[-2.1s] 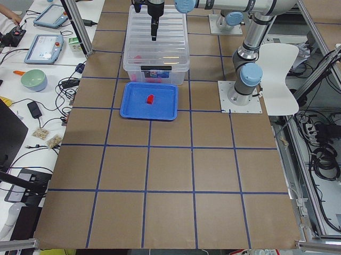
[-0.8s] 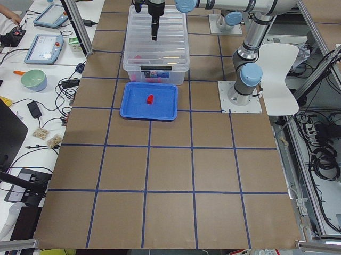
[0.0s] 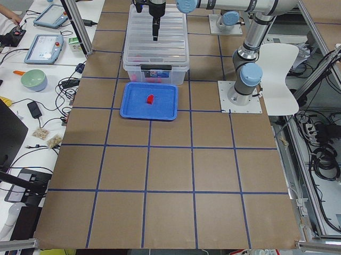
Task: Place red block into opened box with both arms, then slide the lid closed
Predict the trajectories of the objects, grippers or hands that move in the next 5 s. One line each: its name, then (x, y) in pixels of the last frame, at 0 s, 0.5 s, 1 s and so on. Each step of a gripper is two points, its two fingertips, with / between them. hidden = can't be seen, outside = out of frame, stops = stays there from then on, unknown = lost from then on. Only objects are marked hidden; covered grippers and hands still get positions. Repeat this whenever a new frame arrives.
clear plastic lid: (157, 33) (157, 31) (157, 29) (157, 24) (157, 20) (158, 16) stops
robot's left gripper: (156, 41)/(157, 30) (156, 41)/(157, 31) (156, 41)/(157, 30) (156, 41)/(157, 31) (156, 41)/(157, 31) (156, 41)/(157, 31) (154, 48)/(155, 37) (149, 80)/(148, 66) (147, 101)/(145, 87) (145, 106)/(143, 92) (148, 103)/(146, 89)
robot's right gripper: (153, 6)/outside (154, 6)/outside (154, 3)/outside outside outside outside outside outside outside outside outside

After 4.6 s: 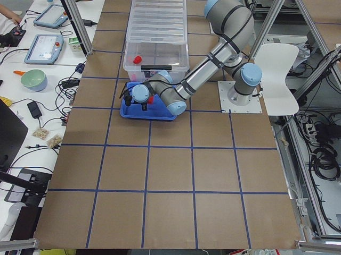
red block: (150, 99) hidden hidden hidden hidden hidden (150, 85) (146, 62) (144, 50) hidden hidden
robot's left gripper: (145, 105)/(143, 91) (148, 102)/(146, 89) (148, 101)/(147, 89) (148, 97)/(147, 93) (147, 95)/(147, 95) (147, 94)/(147, 94) (145, 85)/(144, 84) (140, 56)/(140, 55) (139, 49)/(139, 49) (138, 54)/(139, 49) (137, 50)/(139, 38)

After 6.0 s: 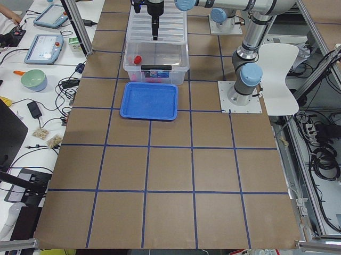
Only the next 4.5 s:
clear plastic lid: (158, 16) (158, 16) (158, 18) (158, 23) (157, 28) (157, 33) stops
robot's right gripper: outside outside outside outside (158, 3)/outside (158, 6)/outside outside outside outside outside

